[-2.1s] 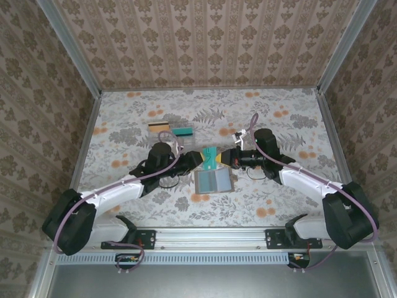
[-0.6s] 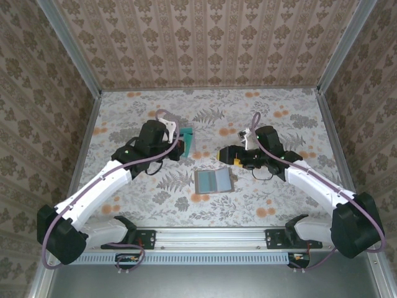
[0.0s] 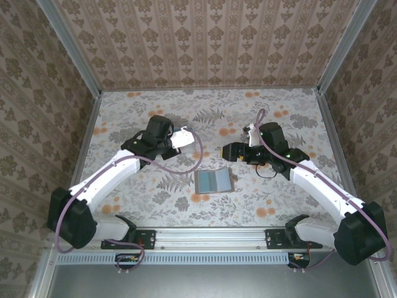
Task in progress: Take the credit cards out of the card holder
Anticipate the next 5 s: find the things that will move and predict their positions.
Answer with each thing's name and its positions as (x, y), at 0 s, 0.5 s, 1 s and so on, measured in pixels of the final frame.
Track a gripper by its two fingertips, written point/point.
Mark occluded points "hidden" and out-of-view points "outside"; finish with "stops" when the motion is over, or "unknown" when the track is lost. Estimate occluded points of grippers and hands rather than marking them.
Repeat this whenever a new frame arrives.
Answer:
robot's left gripper: (177, 140)/(177, 141) (180, 133)/(180, 133) (182, 132)/(182, 132) (182, 134)/(182, 134) (181, 127)/(181, 131) (179, 123)/(180, 129) (175, 114)/(179, 122) (150, 108)/(173, 120) (157, 152)/(171, 151) (179, 173)/(188, 171) (196, 182)/(201, 180)
robot's right gripper: (221, 153)/(237, 155) (222, 150)/(238, 152) (222, 150)/(237, 153) (222, 149)/(237, 153) (221, 149)/(236, 152) (220, 149)/(235, 152) (220, 149)/(235, 152) (218, 156)/(234, 158) (220, 176)/(228, 175) (224, 185)/(229, 185) (223, 185)/(227, 185)

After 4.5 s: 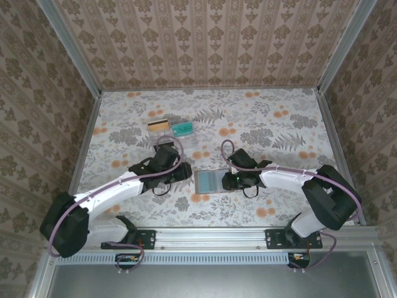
robot's left gripper: (180, 173)/(189, 171) (196, 182)/(201, 180) (200, 179)/(205, 177) (198, 182)/(203, 181) (197, 182)/(202, 181) (196, 181)/(201, 179) (197, 183)/(204, 182) (199, 182)/(211, 180) (201, 181)/(214, 178) (200, 181)/(218, 177) (194, 175)/(212, 172)
robot's right gripper: (224, 185)/(229, 185) (223, 185)/(227, 185) (227, 185)/(234, 185) (228, 186)/(232, 186) (227, 186)/(231, 185) (228, 186)/(231, 186) (228, 186)/(231, 186) (227, 185)/(231, 185) (227, 186)/(231, 185) (225, 185)/(231, 185) (233, 176)/(241, 177)

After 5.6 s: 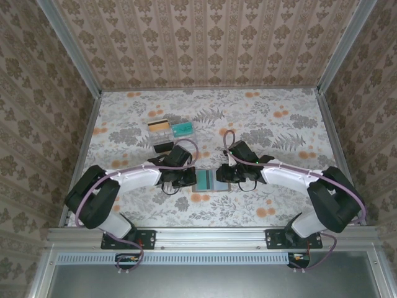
teal card with black stripe: (203, 180) (203, 180) (204, 179) (206, 179) (206, 179) (206, 179) (205, 179) (211, 179) (218, 176) (215, 166) (207, 157)
robot's left gripper: (194, 181)/(194, 181) (194, 183)/(194, 183) (195, 183)/(195, 183) (195, 183)/(195, 183) (195, 183)/(195, 183) (195, 183)/(195, 183) (195, 183)/(195, 183) (195, 183)/(195, 183) (188, 177)/(198, 175) (192, 161)/(200, 155) (199, 154)/(203, 150)
robot's right gripper: (217, 177)/(221, 177) (211, 180)/(215, 180) (210, 181)/(212, 181) (216, 180)/(216, 180) (216, 179)/(220, 180) (212, 179)/(215, 180) (211, 180)/(211, 181) (218, 179)/(218, 179) (224, 175)/(224, 175) (221, 166)/(221, 166) (214, 157)/(214, 157)

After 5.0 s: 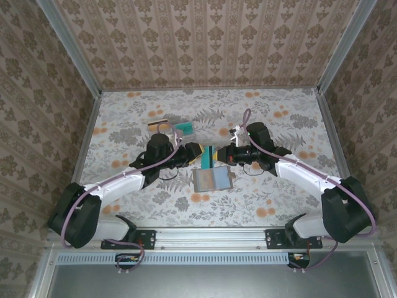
teal card with black stripe: (207, 157) (207, 156) (198, 152) (192, 150) hidden hidden hidden hidden hidden hidden hidden
robot's left gripper: (199, 154)/(203, 150) (202, 153)/(204, 152) (201, 155)/(201, 155) (178, 143)/(178, 143) (165, 136)/(165, 136) (176, 129)/(176, 129) (185, 126)/(185, 126) (187, 128)/(187, 129) (185, 130)/(185, 130) stops
robot's right gripper: (214, 157)/(214, 157) (213, 157)/(213, 157) (210, 157)/(218, 161) (214, 153)/(229, 156) (218, 150)/(234, 152) (220, 150)/(237, 151) (224, 149)/(241, 150) stops

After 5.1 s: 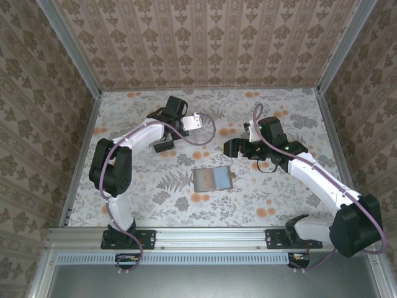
robot's left gripper: (184, 127)/(184, 129) (182, 124)/(183, 128) (180, 121)/(182, 126) (178, 118)/(180, 124) (178, 118)/(180, 124) (168, 99)/(182, 114) (152, 118)/(175, 126) (175, 167)/(184, 166) (191, 177)/(195, 176) (194, 181)/(198, 180) (195, 180)/(202, 179)
robot's right gripper: (224, 149)/(241, 151) (224, 149)/(240, 151) (223, 148)/(240, 150) (223, 148)/(240, 150) (223, 148)/(239, 150) (224, 151)/(240, 153) (220, 163)/(237, 162) (224, 179)/(231, 179) (226, 185)/(229, 185) stops

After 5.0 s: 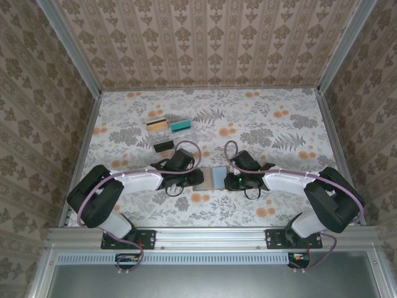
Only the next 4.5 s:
robot's left gripper: (195, 180)/(201, 179) (196, 180)/(204, 178) (197, 178)/(205, 177) (196, 181)/(204, 180) (200, 180)/(210, 179) (201, 180)/(215, 178) (201, 179)/(219, 178) (201, 179)/(219, 177) (203, 178)/(220, 177) (208, 177)/(225, 177)
robot's right gripper: (226, 185)/(229, 185) (226, 185)/(229, 185) (226, 185)/(229, 185) (226, 185)/(229, 185) (226, 185)/(229, 185) (226, 185)/(229, 185) (225, 185)/(229, 185) (229, 184)/(235, 184) (232, 181)/(240, 181) (232, 181)/(240, 181)

